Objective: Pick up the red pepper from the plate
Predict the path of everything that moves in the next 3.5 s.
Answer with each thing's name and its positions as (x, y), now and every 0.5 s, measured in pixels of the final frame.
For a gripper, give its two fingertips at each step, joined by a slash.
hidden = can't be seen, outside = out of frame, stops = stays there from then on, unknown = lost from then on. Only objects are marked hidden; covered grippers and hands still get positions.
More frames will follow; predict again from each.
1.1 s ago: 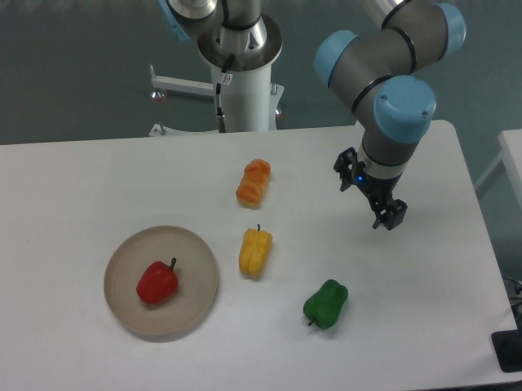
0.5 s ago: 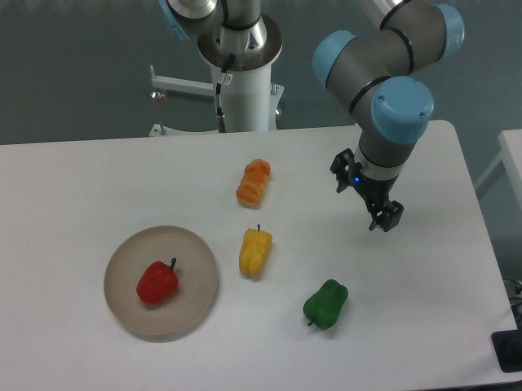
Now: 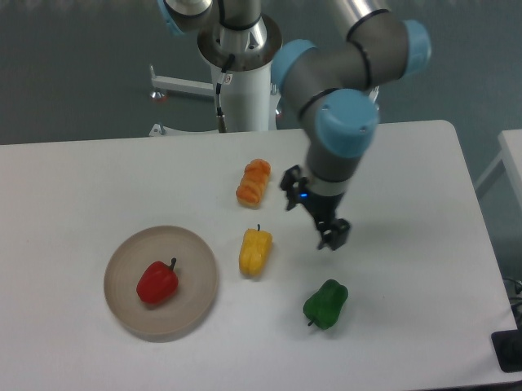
red bell pepper: (157, 283) (157, 283) (157, 283) (160, 282) (165, 282) (214, 261) (283, 230) (345, 202)
gripper: (320, 246)/(291, 211) (240, 266)/(207, 234) (184, 296)/(154, 265) (176, 296)/(147, 266) (163, 286)/(161, 285) (223, 263)/(220, 261) (307, 223)/(305, 221) (353, 204)/(350, 202)

